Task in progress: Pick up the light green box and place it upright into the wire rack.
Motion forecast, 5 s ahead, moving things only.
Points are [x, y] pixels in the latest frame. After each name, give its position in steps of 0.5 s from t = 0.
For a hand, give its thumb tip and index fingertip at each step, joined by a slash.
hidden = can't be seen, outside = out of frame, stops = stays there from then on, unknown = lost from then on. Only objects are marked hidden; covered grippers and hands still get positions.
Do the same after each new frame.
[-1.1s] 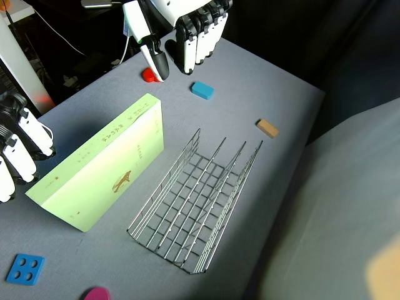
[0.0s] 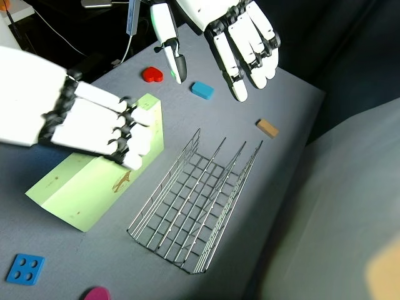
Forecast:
light green box: [105, 161] [105, 161] [105, 161] [105, 161] [105, 161] [98, 163] [95, 160] [118, 156] [150, 154] [166, 153] [169, 156]
left robot hand: [94, 106]/[152, 118] [94, 128]/[156, 137] [99, 131]/[162, 141] [101, 134]/[162, 144] [105, 138]/[146, 144] [100, 142]/[129, 145] [95, 128]/[129, 135] [119, 113]/[158, 121] [156, 107]/[196, 113] [173, 112]/[206, 118] [174, 120]/[205, 126]
right robot hand: [181, 82]/[242, 100] [192, 82]/[250, 99] [196, 81]/[253, 97] [197, 81]/[253, 97] [196, 81]/[252, 97] [195, 81]/[250, 97] [193, 81]/[247, 98] [192, 81]/[246, 98] [193, 81]/[247, 97] [197, 80]/[251, 96] [200, 79]/[252, 96]

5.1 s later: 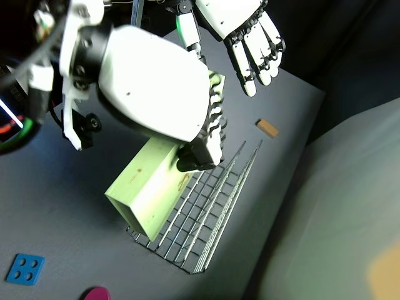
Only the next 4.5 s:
light green box: [169, 157] [175, 167] [177, 173] [178, 177] [177, 179] stops
left robot hand: [174, 122]/[204, 128] [178, 139]/[207, 143] [180, 147]/[208, 151] [180, 152]/[208, 155] [179, 156]/[207, 159] [170, 146]/[217, 155] [157, 134]/[230, 150] [114, 139]/[172, 156] [70, 143]/[114, 161] [34, 147]/[68, 166]
right robot hand: [201, 79]/[252, 96] [204, 79]/[253, 95] [205, 79]/[254, 95] [205, 79]/[255, 94] [205, 79]/[256, 94] [203, 79]/[254, 95] [201, 79]/[251, 96] [185, 81]/[224, 90] [170, 83]/[198, 85] [157, 84]/[176, 81]

